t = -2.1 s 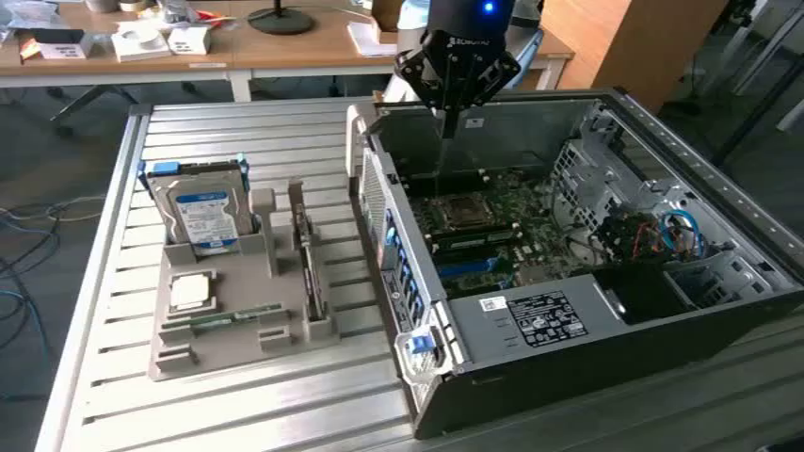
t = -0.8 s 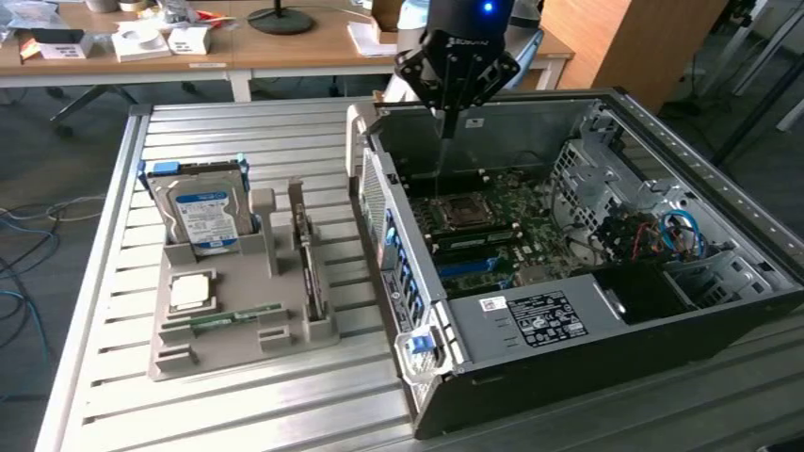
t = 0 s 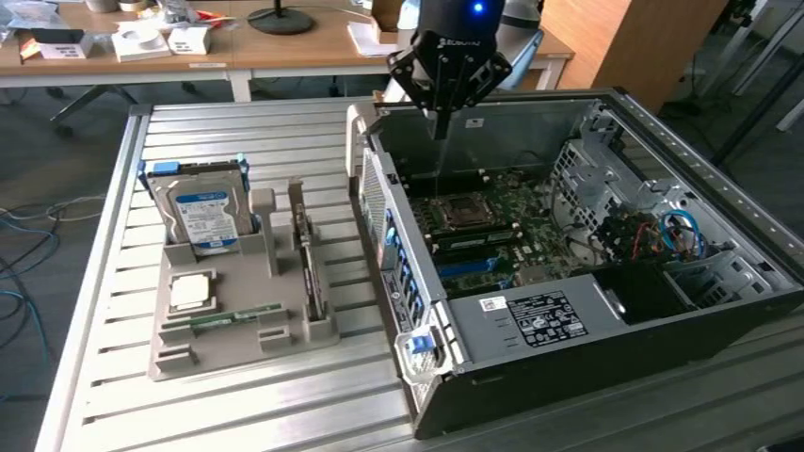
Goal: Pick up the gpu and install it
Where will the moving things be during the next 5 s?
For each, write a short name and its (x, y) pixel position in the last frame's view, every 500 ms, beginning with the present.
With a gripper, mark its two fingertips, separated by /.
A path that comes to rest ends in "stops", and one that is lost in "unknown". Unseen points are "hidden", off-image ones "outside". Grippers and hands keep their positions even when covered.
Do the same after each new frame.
gripper: (439, 134)/(435, 135) (430, 136)/(426, 136) (419, 137)/(416, 137) (409, 139)/(405, 139) (400, 140)/(396, 140) (391, 141)/(387, 141) (379, 142)/(375, 142) (365, 144)/(361, 144) (351, 146)/(346, 146) (339, 148)/(335, 148) (327, 150)/(323, 150)

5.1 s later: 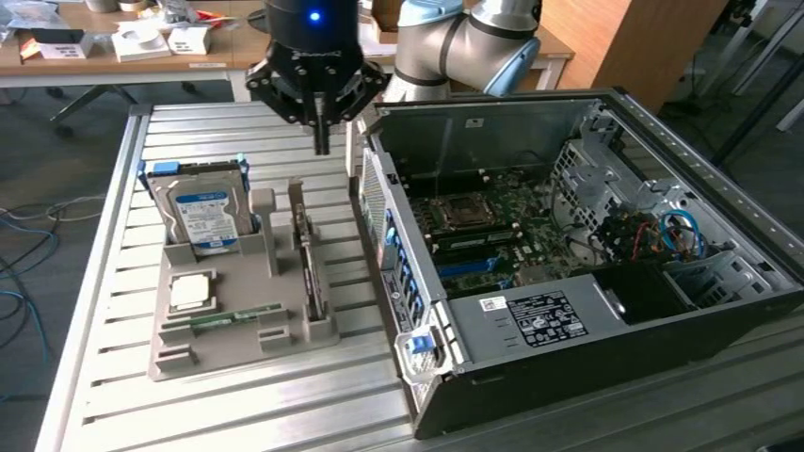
gripper: (324, 150)/(320, 150) (311, 153)/(307, 153) (305, 154)/(301, 154) (303, 154)/(299, 154) (300, 154)/(296, 155) (301, 156)/(296, 157) (301, 162)/(296, 162) (302, 168)/(297, 168) (302, 174)/(297, 174) (302, 180)/(298, 181) (302, 183)/(297, 184)

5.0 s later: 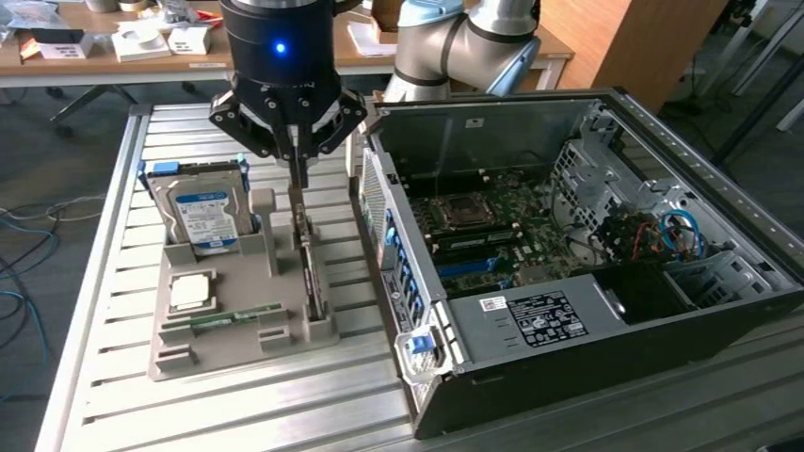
gripper: (302, 183)/(297, 184) (302, 183)/(297, 184) (302, 183)/(297, 184) (306, 183)/(294, 184) (315, 182)/(284, 184) (321, 181)/(278, 183) (321, 181)/(278, 183) (321, 181)/(278, 183) (321, 187)/(279, 189) (321, 194)/(280, 196) (322, 200)/(281, 203)

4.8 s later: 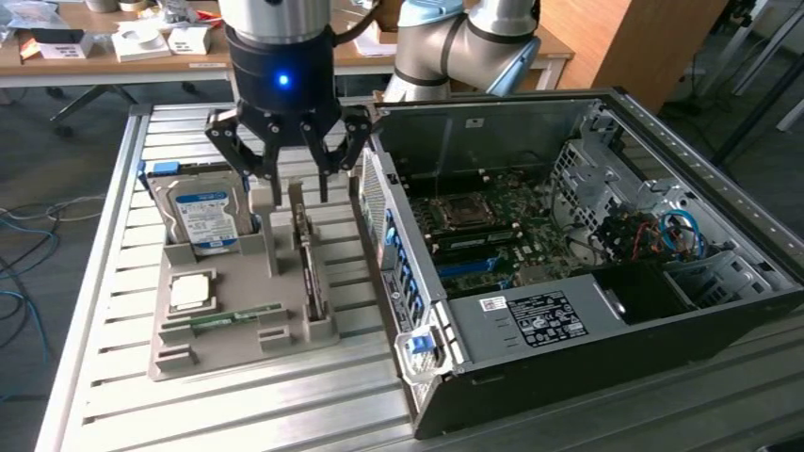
gripper: (322, 197)/(280, 200) (322, 204)/(281, 207) (322, 210)/(282, 213) (322, 216)/(283, 219) (323, 222)/(284, 224) (323, 227)/(285, 230) (323, 233)/(285, 236) (323, 238)/(286, 241) (324, 242)/(287, 245) (324, 246)/(287, 249) (324, 250)/(288, 254)

